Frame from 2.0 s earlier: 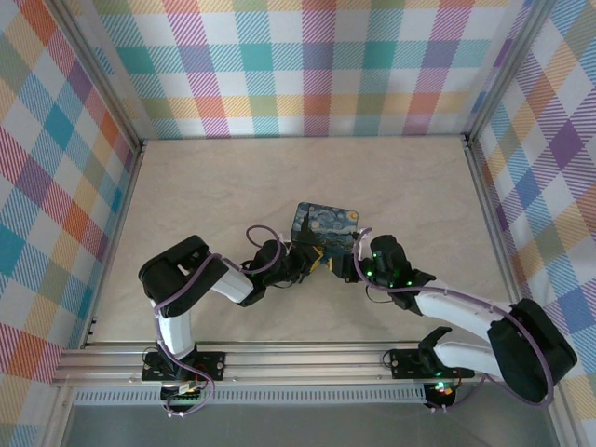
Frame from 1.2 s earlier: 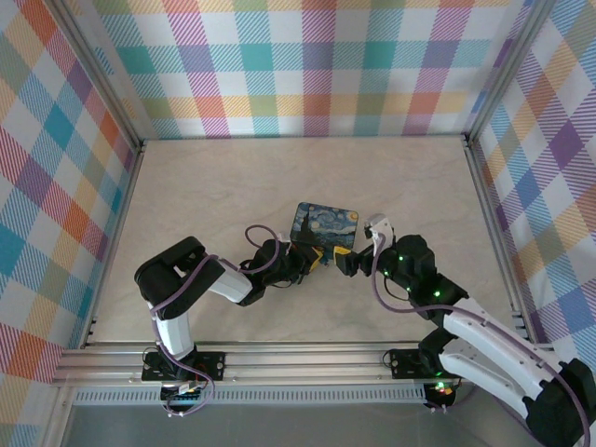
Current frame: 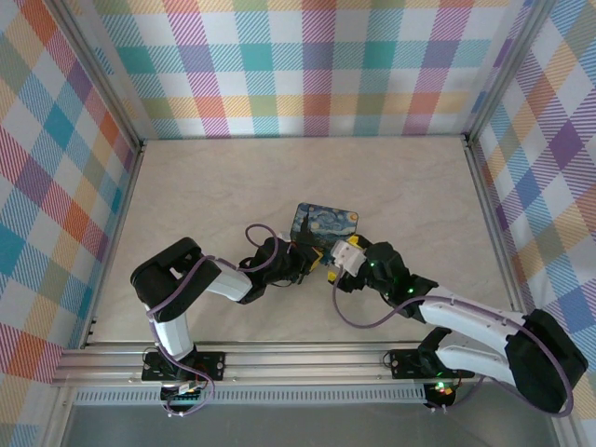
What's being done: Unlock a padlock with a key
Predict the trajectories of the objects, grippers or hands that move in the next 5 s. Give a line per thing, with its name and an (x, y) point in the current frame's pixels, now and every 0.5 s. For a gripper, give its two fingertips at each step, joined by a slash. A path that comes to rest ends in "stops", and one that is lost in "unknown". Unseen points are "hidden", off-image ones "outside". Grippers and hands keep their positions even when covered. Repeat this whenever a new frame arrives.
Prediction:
robot's left gripper: (321, 252)/(321, 252) (321, 252)/(322, 252) (321, 252)/(322, 252) (322, 252)/(323, 251) (322, 252)/(323, 251) (322, 251)/(322, 251) (321, 249)/(322, 249) (322, 250)/(322, 250) (321, 253)/(321, 252) (316, 256)/(320, 250) (301, 249)/(309, 240)
robot's right gripper: (332, 266)/(349, 240) (329, 278)/(338, 251) (329, 277)/(335, 257) (328, 271)/(332, 259) (328, 265)/(331, 259) (330, 260)/(330, 259) (329, 257)/(329, 256) (328, 260)/(329, 260) (327, 264)/(328, 264) stops

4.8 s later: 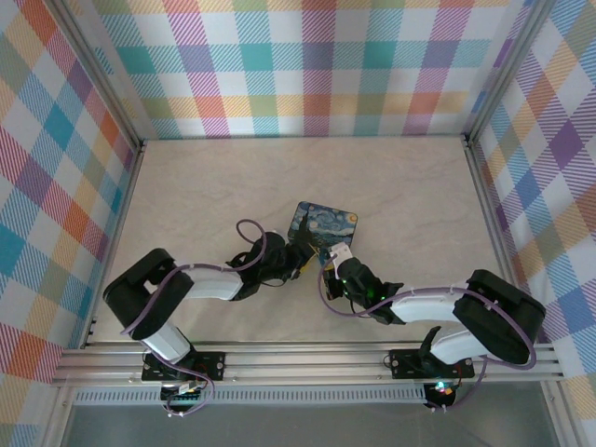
small blue padlock: (322, 257) (327, 258) (332, 258) (336, 259) (336, 259) (335, 259) (332, 260) stops
robot's left gripper: (310, 255)/(315, 248) (280, 232)/(293, 221) (268, 213)/(285, 203) (279, 212)/(298, 204) (284, 219)/(303, 211) (284, 220)/(303, 212) (281, 224)/(300, 216) (275, 234)/(293, 225) (274, 238)/(292, 228) stops
robot's right gripper: (327, 266)/(327, 266) (332, 267)/(332, 267) (337, 264)/(337, 264) (338, 268)/(338, 268) (337, 267)/(338, 267) (335, 266)/(339, 267) (344, 261)/(354, 263) (343, 255)/(355, 257) (337, 245)/(351, 246) (329, 243)/(342, 246) (326, 244)/(337, 246)

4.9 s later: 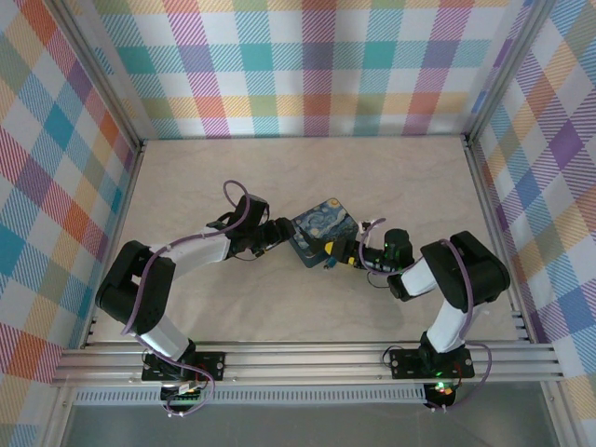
robot's right gripper: (327, 243)/(338, 245) (325, 246)/(334, 248) (325, 248)/(333, 249) (325, 254)/(335, 254) (320, 253)/(329, 253) (320, 252)/(327, 252) (323, 252)/(328, 252) (326, 253)/(328, 253) (327, 255)/(327, 255) (329, 253)/(329, 253) (331, 251)/(331, 251)

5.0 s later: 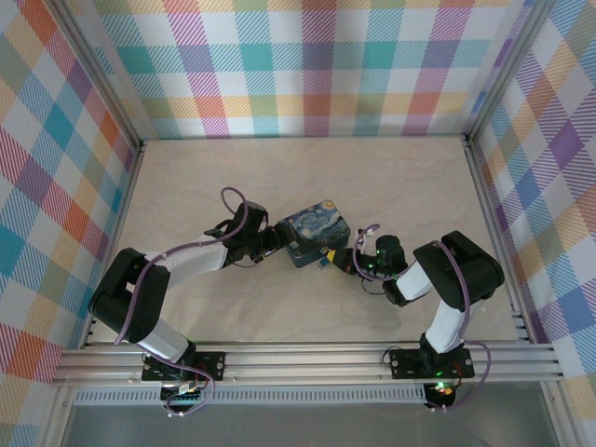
small blue padlock: (324, 260) (328, 257) (336, 255) (343, 258) (347, 274) (350, 292) (348, 299) (346, 301) stops
small silver key: (319, 267) (323, 264) (331, 261) (338, 266) (342, 283) (345, 302) (344, 309) stops
robot's left gripper: (273, 245)/(292, 235) (273, 245)/(292, 235) (269, 239)/(290, 228) (246, 217)/(271, 208) (231, 215)/(258, 209) stops
robot's right gripper: (331, 251)/(331, 251) (335, 249)/(335, 249) (342, 246)/(342, 246) (352, 242)/(352, 242) (352, 267)/(352, 267) (353, 282)/(353, 282) (352, 291)/(352, 291) (348, 292)/(348, 292) (344, 293)/(345, 293) (343, 292)/(347, 293) (343, 284)/(354, 286)

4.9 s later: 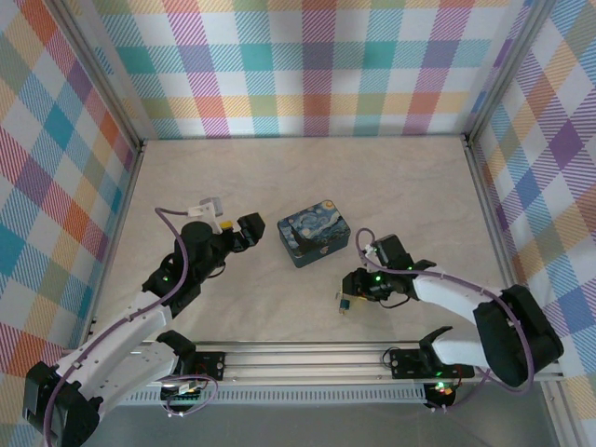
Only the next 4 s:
robot's left gripper: (229, 218)/(256, 212) (224, 215)/(253, 209) (197, 211)/(231, 207) (190, 212)/(226, 206) (190, 212)/(227, 206) (191, 209)/(229, 208) (184, 219)/(220, 219) (190, 223)/(223, 223) (190, 224)/(222, 223)
robot's right gripper: (343, 287)/(352, 289) (343, 268)/(361, 270) (369, 236)/(393, 235) (397, 226)/(430, 227) (403, 223)/(435, 226) (398, 217)/(428, 218) (398, 210)/(428, 211) stops

